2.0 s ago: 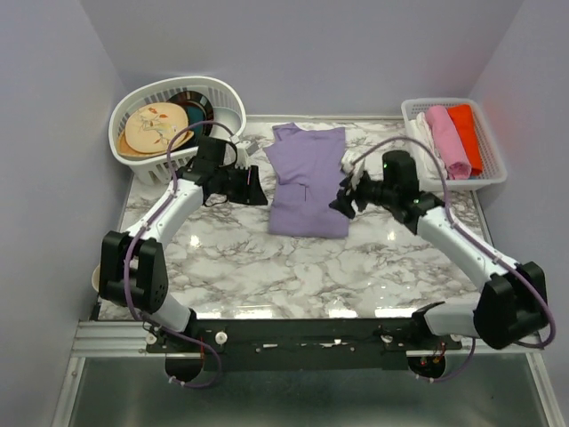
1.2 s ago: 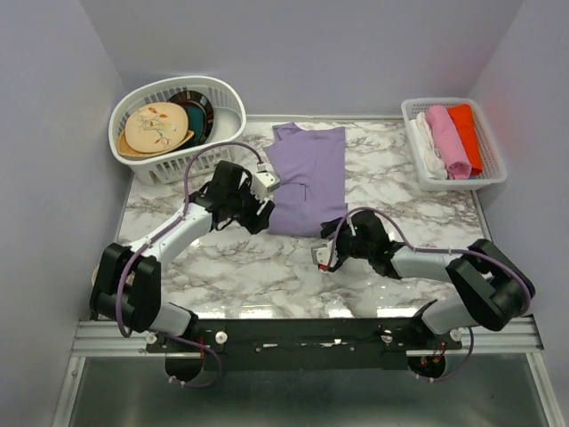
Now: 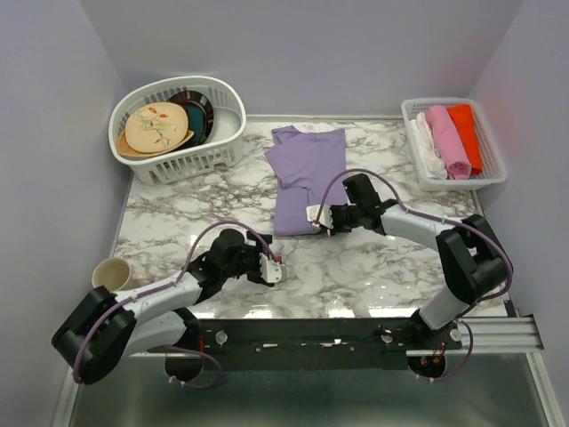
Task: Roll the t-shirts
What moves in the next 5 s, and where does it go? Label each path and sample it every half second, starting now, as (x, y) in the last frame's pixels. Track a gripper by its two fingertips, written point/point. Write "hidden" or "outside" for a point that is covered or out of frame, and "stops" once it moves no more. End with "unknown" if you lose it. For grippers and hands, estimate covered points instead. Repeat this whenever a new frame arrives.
purple t-shirt: (309, 181) (311, 184) (312, 184) (312, 184) (311, 184) (310, 185) (309, 193) (308, 202) (306, 212) stops
robot's left gripper: (272, 236)/(274, 263) (281, 226)/(281, 250) (291, 219)/(290, 236) (296, 219)/(296, 219) (291, 224)/(291, 224) (291, 221)/(291, 221) (290, 222)/(290, 222) (287, 228)/(287, 228) (282, 255)/(282, 255) (282, 260)/(282, 260) (280, 248)/(280, 248)
robot's right gripper: (323, 224)/(323, 224) (324, 229)/(324, 229) (324, 230)/(324, 230) (324, 237)/(323, 222) (327, 244)/(327, 215) (322, 250)/(322, 221) (318, 249)/(320, 222) (323, 242)/(323, 237) (329, 263)/(328, 260) (332, 257)/(331, 255) (329, 251)/(328, 250)

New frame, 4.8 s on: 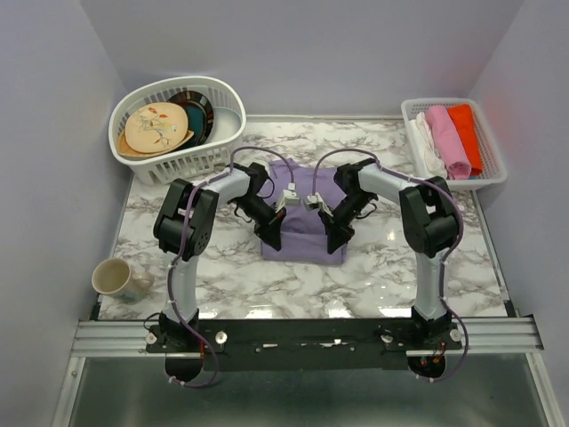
robot's left gripper: (280, 249)/(280, 249) (279, 245)/(280, 247) (252, 223)/(256, 232) (272, 246)/(272, 272) (285, 241)/(283, 261) (292, 241)/(290, 250) (293, 241)/(293, 241) (289, 245)/(289, 245) stops
robot's right gripper: (329, 252)/(329, 250) (328, 250)/(327, 249) (326, 248)/(326, 248) (325, 249)/(326, 248) (325, 249)/(326, 248) (325, 249)/(326, 248) (329, 244)/(334, 240) (344, 269)/(344, 239) (323, 262)/(322, 233) (318, 257)/(317, 241) (318, 263)/(316, 240)

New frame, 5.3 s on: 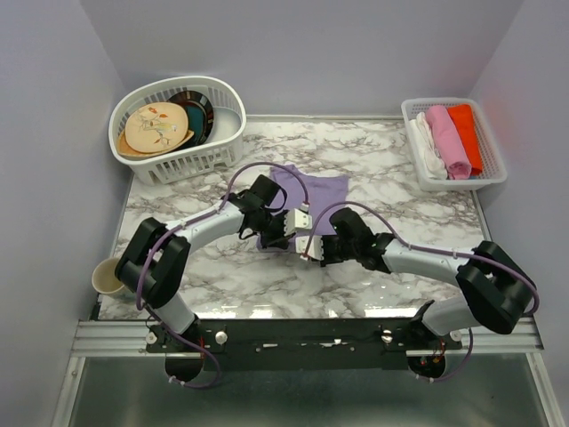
purple t-shirt: (306, 212) (305, 221) (304, 223) (306, 223) (310, 224) (310, 224) (314, 222) stops
robot's left gripper: (287, 246)/(287, 246) (288, 251)/(288, 251) (288, 244)/(288, 244) (273, 226)/(273, 230) (271, 248)/(269, 268) (294, 248)/(292, 267) (296, 250)/(296, 250) (297, 248)/(297, 248) (300, 249)/(300, 249) (300, 250)/(300, 250) (295, 246)/(295, 246)
robot's right gripper: (316, 251)/(316, 250) (325, 255)/(325, 254) (324, 249)/(323, 249) (328, 246)/(328, 246) (334, 247)/(334, 247) (334, 247)/(334, 247) (334, 245)/(335, 245) (350, 242)/(354, 226) (340, 269)/(340, 238) (337, 271)/(334, 242) (332, 246)/(332, 243)

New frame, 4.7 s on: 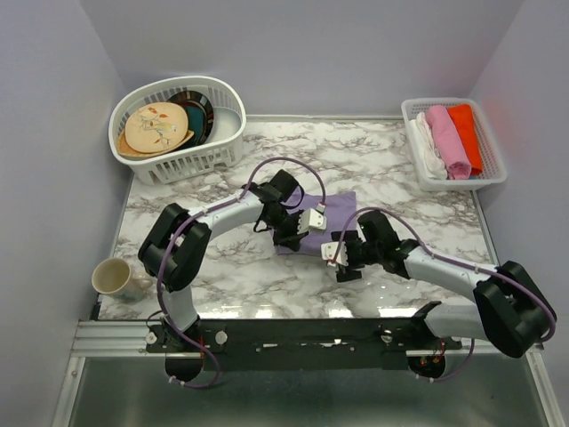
robot's left gripper: (298, 249)/(298, 249) (294, 243)/(294, 243) (293, 230)/(293, 230) (287, 224)/(287, 227) (284, 223)/(284, 238) (293, 228)/(291, 244) (292, 232)/(292, 232) (294, 230)/(294, 230) (292, 236)/(292, 236) (290, 238)/(290, 238) (286, 234)/(286, 234)
robot's right gripper: (336, 270)/(333, 243) (334, 242)/(334, 239) (333, 235)/(333, 233) (330, 228)/(330, 227) (330, 227)/(330, 226) (330, 227)/(330, 227) (329, 228)/(331, 227) (352, 225)/(357, 207) (337, 253)/(337, 223) (331, 248)/(329, 221) (328, 232)/(328, 228)

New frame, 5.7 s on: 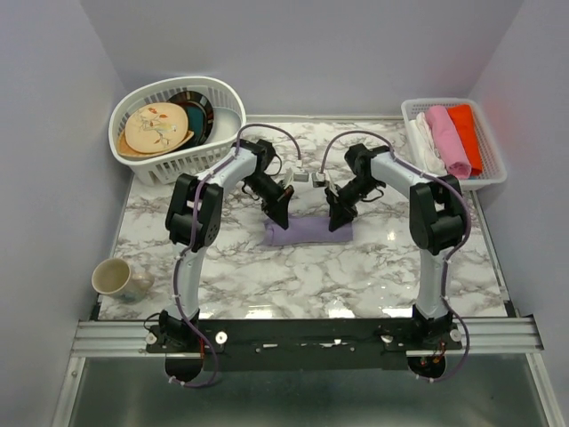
purple t-shirt: (308, 230) (307, 225) (306, 222) (307, 221) (307, 217) (305, 215) (302, 220) (303, 224) stops
robot's left gripper: (287, 227)/(287, 227) (279, 210)/(281, 215) (287, 221)/(288, 250) (293, 222)/(291, 247) (297, 220)/(295, 233) (291, 211)/(290, 220) (292, 225)/(291, 232) (297, 229)/(296, 233) (298, 229)/(298, 232) (297, 229)/(297, 231) (295, 225)/(295, 226)
robot's right gripper: (330, 228)/(330, 226) (326, 222)/(326, 221) (324, 222)/(325, 221) (324, 222)/(325, 221) (324, 222)/(326, 221) (332, 216)/(339, 210) (362, 232)/(366, 207) (330, 250)/(325, 220) (320, 253)/(314, 226) (311, 237)/(305, 213) (311, 235)/(303, 213)

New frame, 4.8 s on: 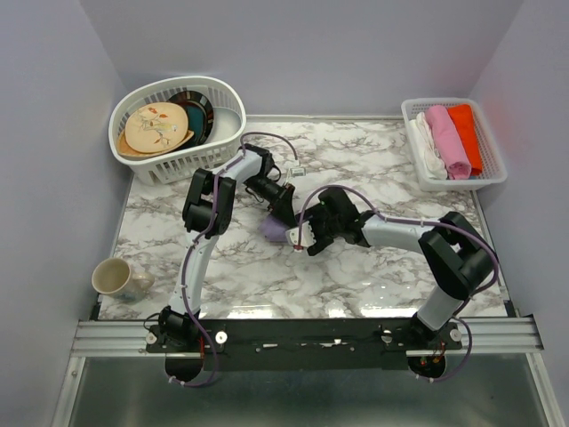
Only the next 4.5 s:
purple t-shirt: (302, 225) (303, 223) (304, 222) (310, 217) (316, 212) (322, 207) (400, 146) (449, 112) (447, 128) (438, 131)
robot's left gripper: (295, 226)/(295, 227) (296, 225)/(296, 225) (295, 223)/(296, 223) (287, 219)/(289, 220) (246, 177)/(250, 184) (243, 188)/(247, 193) (243, 188)/(247, 193) (243, 191)/(247, 197) stops
robot's right gripper: (312, 236)/(304, 215) (313, 233)/(305, 211) (311, 232)/(303, 214) (304, 221)/(304, 220) (313, 228)/(313, 228) (324, 205)/(324, 204) (411, 117)/(412, 116) (456, 109)/(457, 108) (446, 115)/(447, 115) (424, 133)/(425, 132)

